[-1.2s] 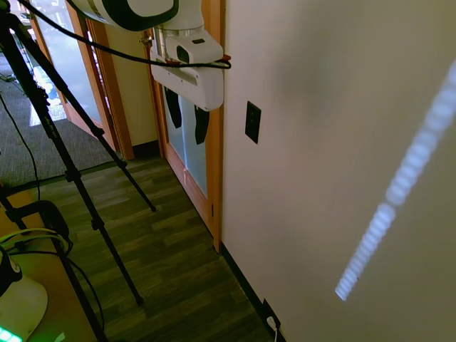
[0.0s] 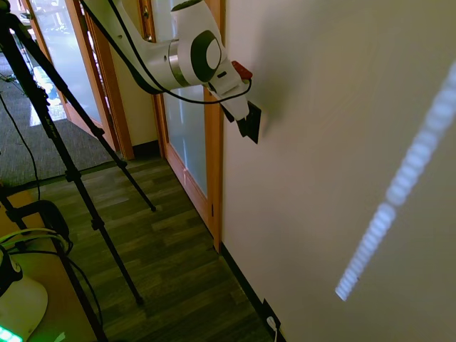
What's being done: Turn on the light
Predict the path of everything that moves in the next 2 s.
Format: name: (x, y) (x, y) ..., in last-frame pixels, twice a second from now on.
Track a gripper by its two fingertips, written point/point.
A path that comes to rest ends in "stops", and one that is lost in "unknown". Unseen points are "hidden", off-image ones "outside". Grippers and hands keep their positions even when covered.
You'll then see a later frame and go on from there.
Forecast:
robot gripper: (232, 122)/(244, 137) (240, 126)/(248, 135) (247, 129)/(250, 132) (249, 129)/(251, 131) (250, 123)/(252, 125)

